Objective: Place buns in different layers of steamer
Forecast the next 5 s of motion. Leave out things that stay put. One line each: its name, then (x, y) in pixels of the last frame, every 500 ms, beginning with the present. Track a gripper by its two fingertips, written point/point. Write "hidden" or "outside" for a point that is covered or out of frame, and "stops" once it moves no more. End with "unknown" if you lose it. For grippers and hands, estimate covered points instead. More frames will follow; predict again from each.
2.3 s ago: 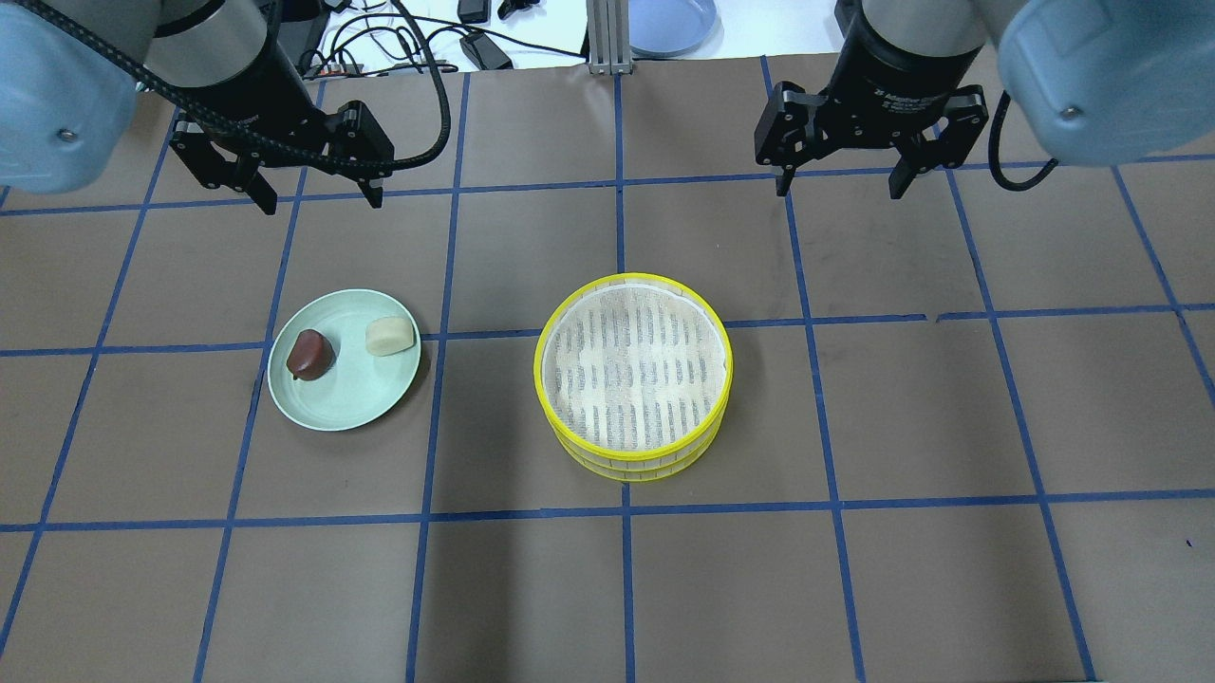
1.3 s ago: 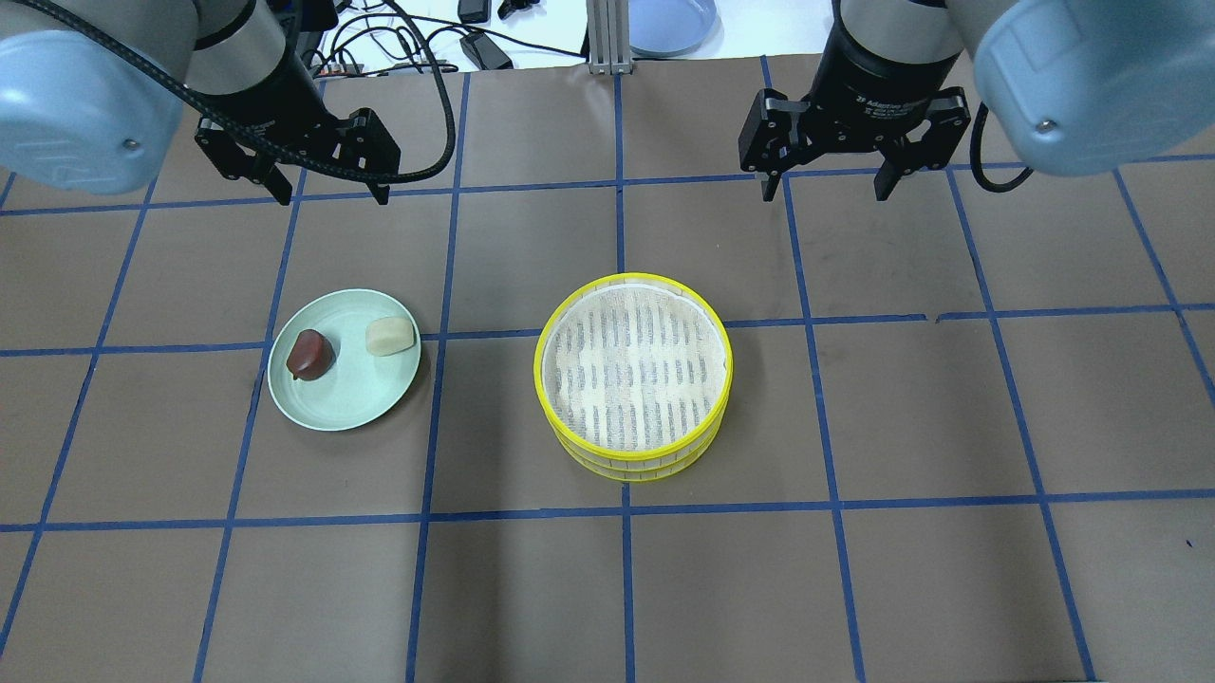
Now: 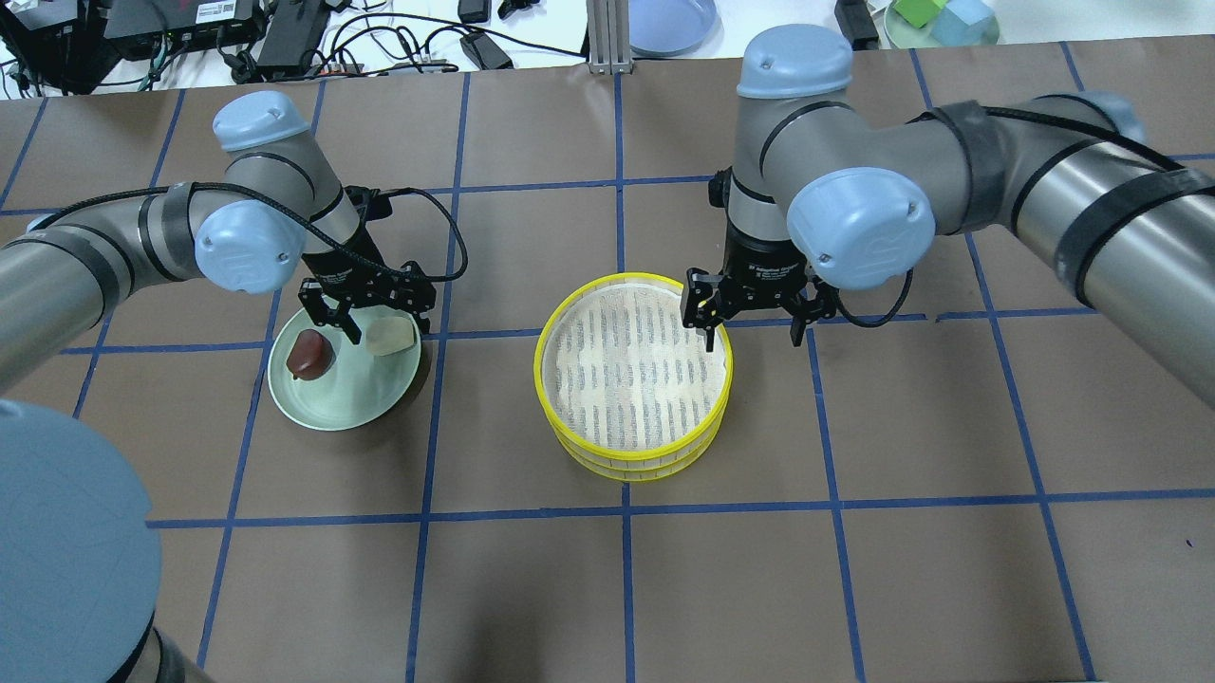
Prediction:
white bun: (389, 336) (399, 334) (396, 325) (382, 303) (400, 286) (491, 301) (582, 317) (628, 324) (628, 324) (628, 324) hidden
yellow-rimmed steamer tray: (632, 370) (632, 370) (639, 361) (666, 322) (728, 280) (823, 289) (918, 297) (954, 302) (919, 303) (764, 320) (641, 344)
robot's left gripper: (361, 340)/(424, 330) (380, 342)/(427, 334) (396, 329)/(403, 329) (367, 314)/(374, 313) (382, 275)/(387, 275) (531, 281)/(537, 279) (642, 334)/(648, 331) (622, 349)/(681, 329) (475, 284)/(548, 277) (302, 294)/(368, 293) (288, 341)/(348, 341)
robot's right gripper: (715, 342)/(795, 338) (703, 353)/(777, 348) (731, 356)/(748, 355) (752, 311)/(759, 311) (845, 257)/(853, 257) (1025, 259)/(1033, 258) (1076, 268)/(1084, 266) (1076, 271)/(1084, 270) (1037, 277)/(1045, 276) (856, 298)/(863, 297) (738, 325)/(745, 324)

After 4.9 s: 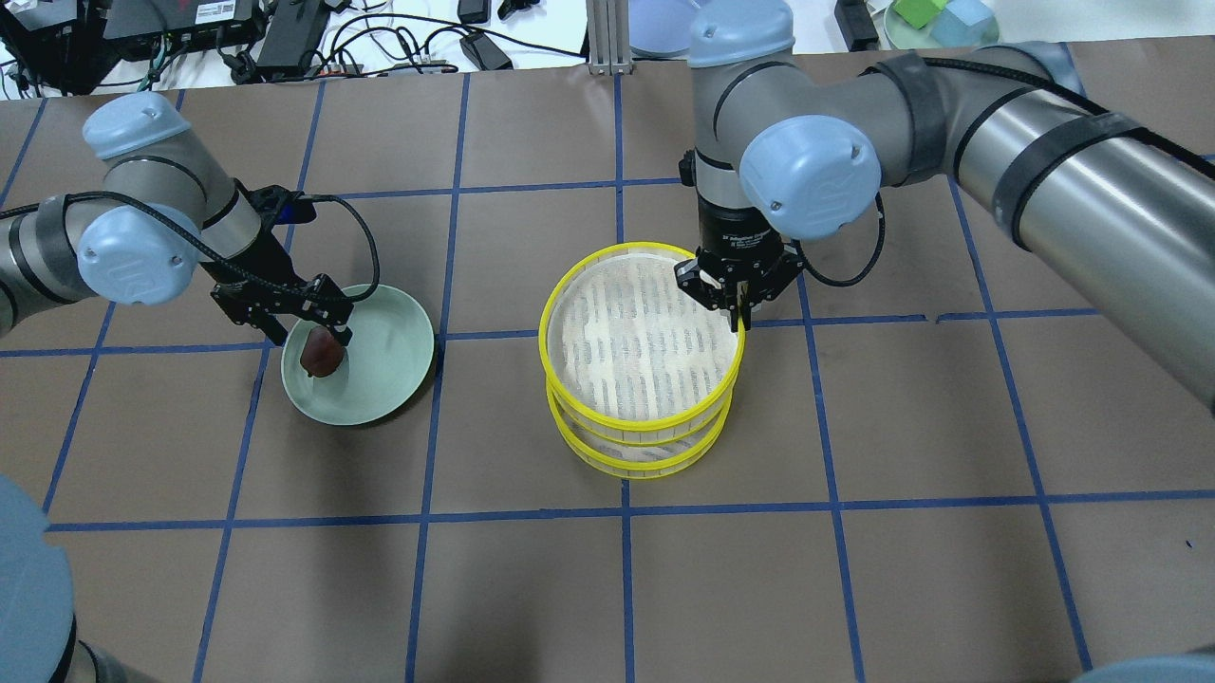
brown bun: (323, 351) (323, 351) (326, 352) (333, 347) (329, 301) (357, 267) (441, 266) (553, 305) (601, 355) (632, 370) (648, 374)
yellow-rimmed steamer tray: (642, 341) (640, 360) (639, 362) (636, 367) stops
robot's left gripper: (287, 339)/(347, 339) (300, 347)/(358, 346) (310, 353)/(365, 351) (330, 357)/(347, 357) (327, 307)/(336, 307) (337, 262)/(344, 263) (450, 257)/(458, 256) (548, 300)/(557, 298) (600, 352)/(609, 350) (610, 377)/(639, 370) (598, 386)/(675, 370)
robot's right gripper: (742, 321)/(748, 320) (734, 342)/(741, 340) (733, 343)/(739, 342) (730, 347)/(737, 346) (728, 359)/(747, 355) (704, 323)/(780, 307) (732, 239)/(828, 226) (739, 214)/(840, 202) (789, 182)/(892, 177) (806, 183)/(911, 180) (804, 198)/(908, 194)

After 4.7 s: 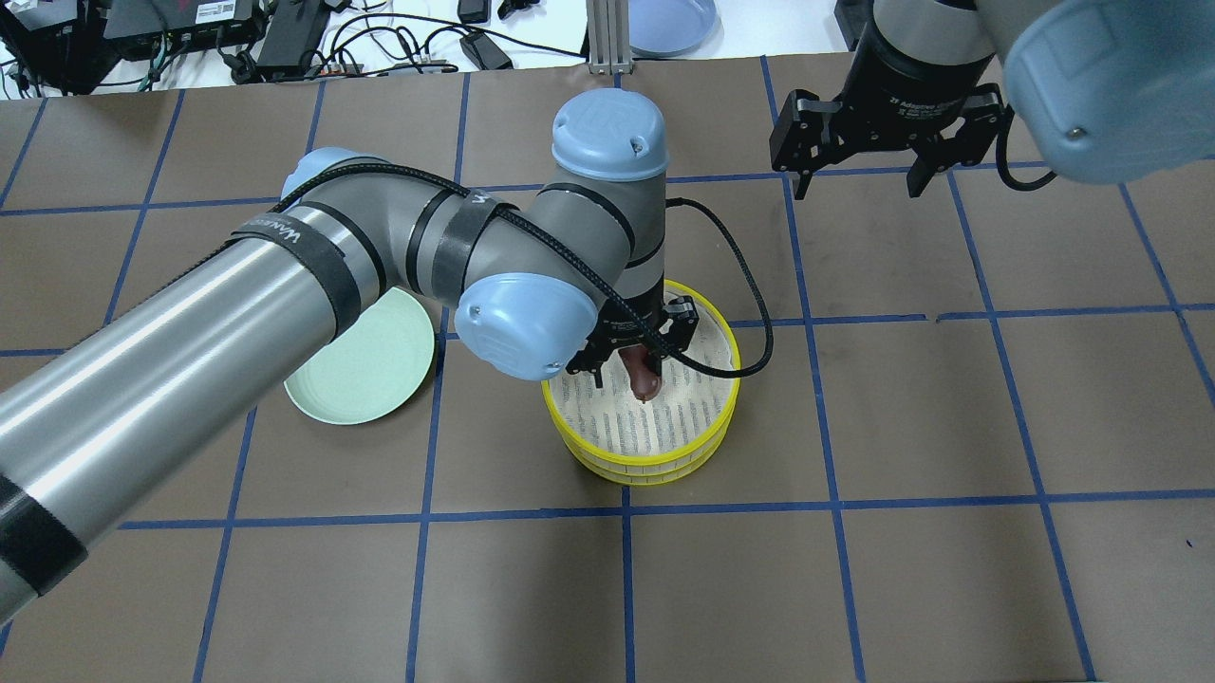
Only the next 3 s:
robot's left gripper: (603, 381)/(651, 370) (594, 381)/(673, 365) (507, 330)/(588, 322) (358, 261)/(441, 258) (282, 194)/(378, 191) (274, 197)/(371, 192) (273, 208)/(371, 204)

